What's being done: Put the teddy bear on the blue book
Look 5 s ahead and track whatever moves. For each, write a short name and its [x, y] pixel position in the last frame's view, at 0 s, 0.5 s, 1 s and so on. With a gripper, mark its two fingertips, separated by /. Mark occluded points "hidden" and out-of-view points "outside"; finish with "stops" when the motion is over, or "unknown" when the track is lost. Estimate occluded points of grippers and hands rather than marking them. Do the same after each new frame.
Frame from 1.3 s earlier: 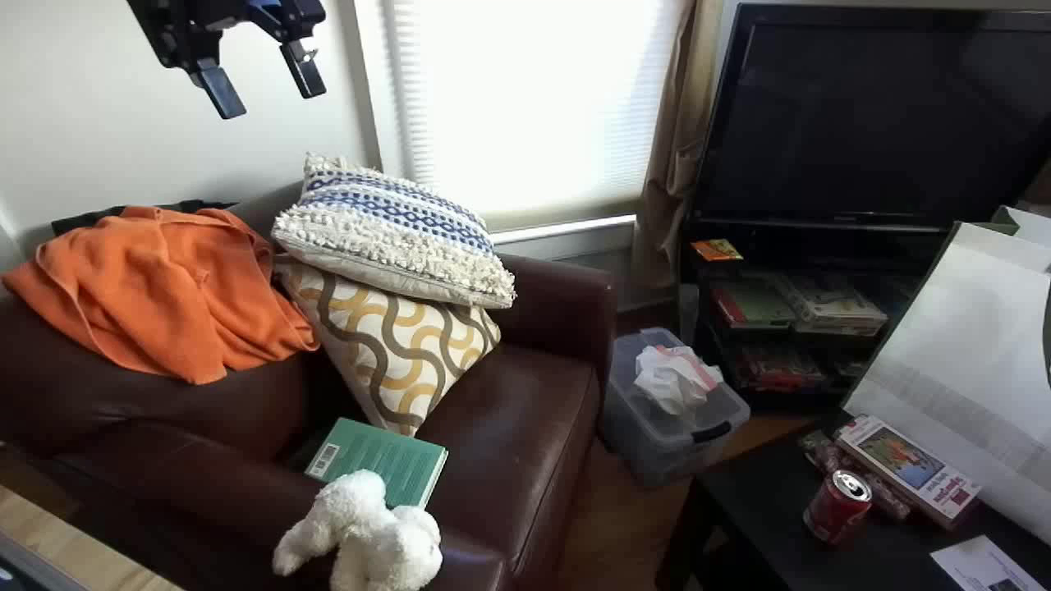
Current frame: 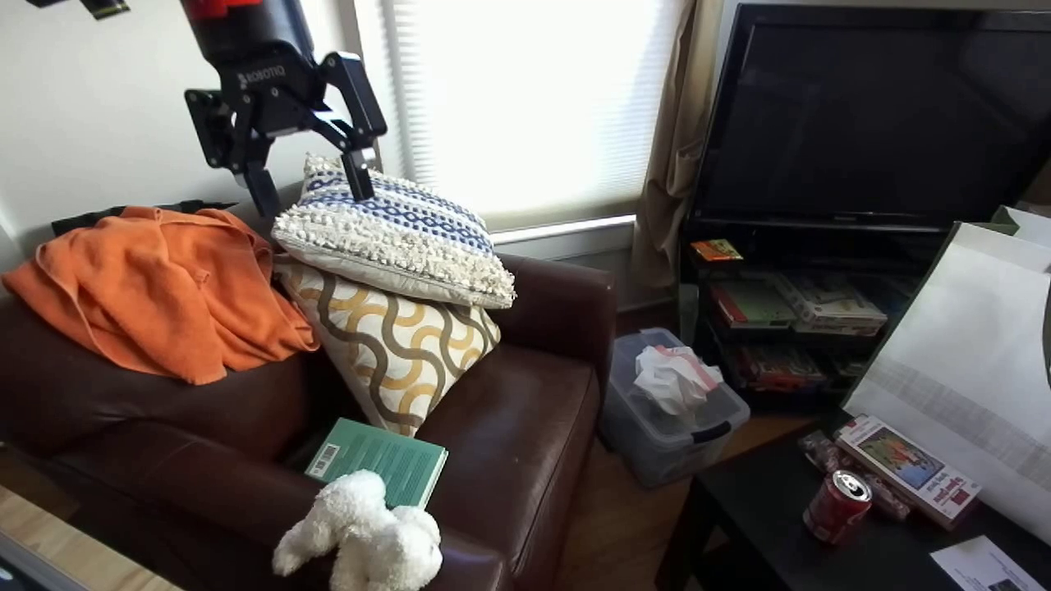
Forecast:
white teddy bear: [365, 535] [365, 535] [365, 535] [365, 535] [365, 535] [365, 535] [365, 535] [365, 536] [364, 540] [364, 520] [365, 473]
gripper: [361, 200]/[275, 214] [370, 259]/[273, 274] [380, 286]/[276, 301] [397, 360]/[292, 378] [397, 417]/[290, 435] [380, 444]/[276, 460] [387, 483]/[301, 509] [378, 509]/[299, 538] [371, 528]/[339, 542] [363, 520]/[358, 523] [364, 407]/[359, 410]

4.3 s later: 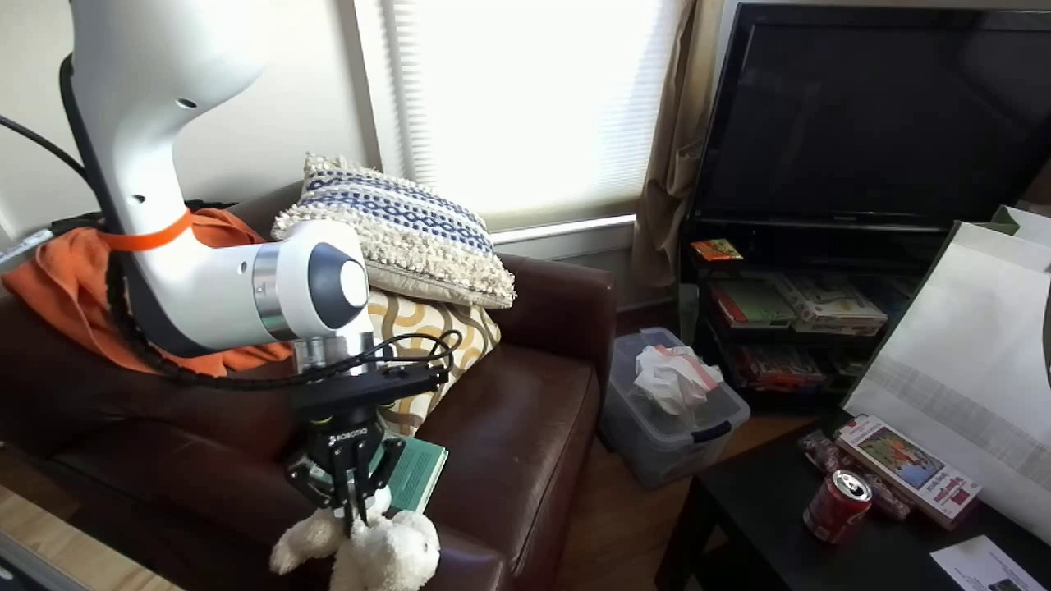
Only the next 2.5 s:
white teddy bear: [363, 542] [365, 495] [366, 448] [366, 407] [348, 442] [373, 435]
gripper: [364, 531]/[354, 535] [366, 468]/[361, 470] [351, 394]/[347, 397] [368, 384]/[364, 387] [349, 425]/[345, 427] [371, 420]/[367, 422]

